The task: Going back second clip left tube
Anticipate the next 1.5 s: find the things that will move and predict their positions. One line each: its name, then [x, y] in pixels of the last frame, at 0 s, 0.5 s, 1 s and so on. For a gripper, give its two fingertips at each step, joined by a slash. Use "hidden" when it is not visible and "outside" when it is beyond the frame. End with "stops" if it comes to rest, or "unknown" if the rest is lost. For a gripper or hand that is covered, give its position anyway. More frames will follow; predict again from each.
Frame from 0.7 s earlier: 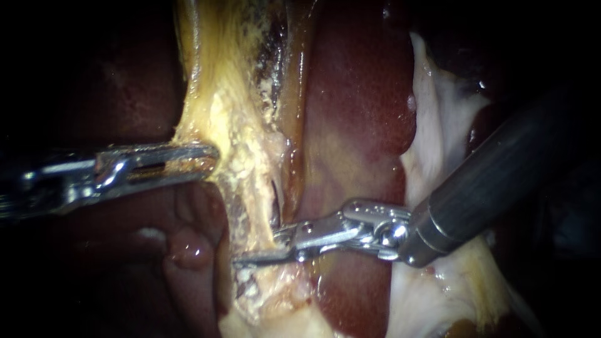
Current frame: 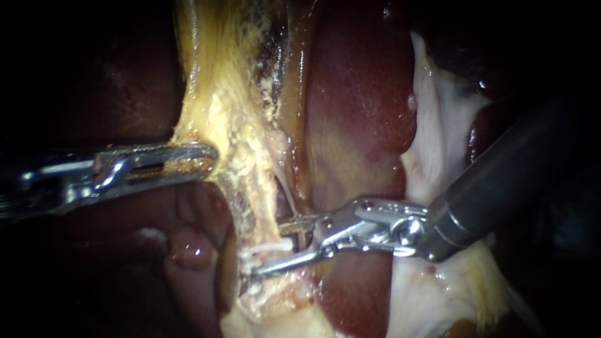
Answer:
yellow gallbladder with duct: [247, 127] [247, 127] [250, 127] [269, 127]
left gripper: [216, 151]/[214, 173] [214, 151]/[212, 173] [222, 152]/[220, 173] [257, 148]/[254, 168]
right gripper: [249, 235]/[248, 274] [313, 202]/[320, 258] [345, 165]/[354, 228] [350, 157]/[358, 222]

